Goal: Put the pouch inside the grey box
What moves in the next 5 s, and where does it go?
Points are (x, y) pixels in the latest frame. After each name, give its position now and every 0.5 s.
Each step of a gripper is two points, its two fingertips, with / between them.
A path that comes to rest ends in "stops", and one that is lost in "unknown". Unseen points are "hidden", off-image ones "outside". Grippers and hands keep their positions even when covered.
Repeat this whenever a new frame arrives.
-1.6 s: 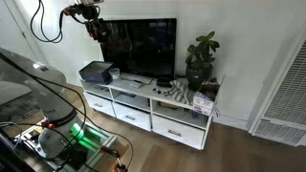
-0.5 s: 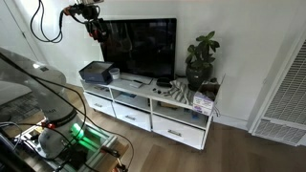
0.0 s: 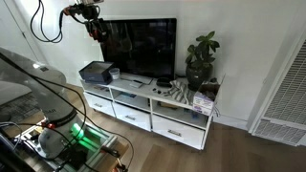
gripper: (106, 39)/(97, 40) (115, 45)/(108, 43) (132, 54)/(129, 49) (143, 64)/(143, 58) (148, 70)/(149, 64) (148, 70)/(149, 63) (153, 78)/(154, 71) (158, 83)/(158, 77) (162, 85)/(161, 79) (163, 87)/(163, 80) (164, 88)/(164, 81)

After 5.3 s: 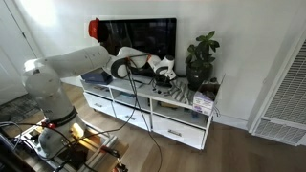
black pouch: (164, 82) (163, 82) (161, 82) (159, 78) (159, 73) (161, 73) (156, 72) (146, 74) (135, 76) (131, 76) (126, 76)
gripper: (164, 87)/(164, 82) (163, 85)/(163, 84) (161, 86)/(161, 86) (158, 82)/(158, 82) (160, 76)/(160, 76) (163, 77)/(163, 76) (160, 77)/(160, 76) (152, 77)/(152, 77) (138, 80)/(138, 79) (135, 80)/(135, 80) (135, 80)/(135, 80)

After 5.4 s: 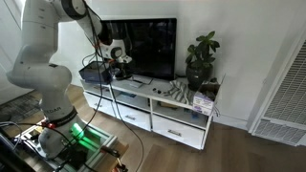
black pouch: (123, 75) (115, 71) (108, 66) (100, 62) (98, 61) (94, 62) (96, 66) (98, 71) hidden hidden hidden
gripper: (126, 79)/(126, 78) (110, 68)/(110, 67) (104, 63)/(104, 62) (103, 65)/(103, 65) (103, 65)/(103, 65) (97, 65)/(97, 65) (99, 68)/(99, 68) (102, 71)/(102, 71) (103, 73)/(103, 72) (103, 70)/(100, 68) (97, 66)/(93, 63)

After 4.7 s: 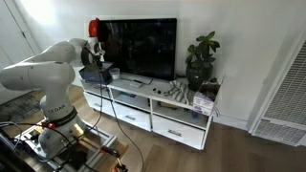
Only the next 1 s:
gripper: (101, 69)/(98, 66) (95, 65)/(91, 63) (92, 61)/(85, 60)

